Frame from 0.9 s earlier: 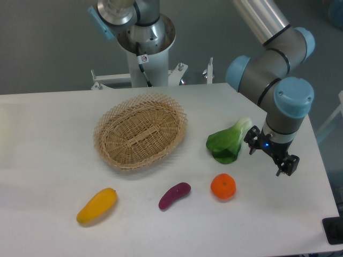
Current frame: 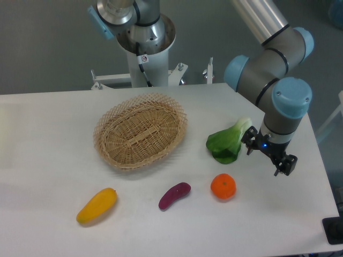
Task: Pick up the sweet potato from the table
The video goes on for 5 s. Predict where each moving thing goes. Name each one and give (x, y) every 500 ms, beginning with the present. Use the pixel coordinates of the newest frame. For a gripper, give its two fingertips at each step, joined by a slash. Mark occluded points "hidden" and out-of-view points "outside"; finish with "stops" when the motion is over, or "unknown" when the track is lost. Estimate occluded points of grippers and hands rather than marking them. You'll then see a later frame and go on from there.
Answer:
purple sweet potato: (174, 195) (174, 195) (174, 195) (174, 195) (174, 195) (174, 195) (174, 195) (175, 195) (194, 194) (218, 185) (242, 174)
gripper: (278, 172)/(253, 153) (254, 184)/(226, 167) (223, 196)/(195, 181) (198, 207)/(172, 191) (186, 204)/(162, 188) (180, 205)/(158, 189) (171, 203)/(161, 195) (168, 201)/(167, 201) (186, 203)/(185, 202) (214, 195)/(212, 194) (246, 172)/(245, 171)

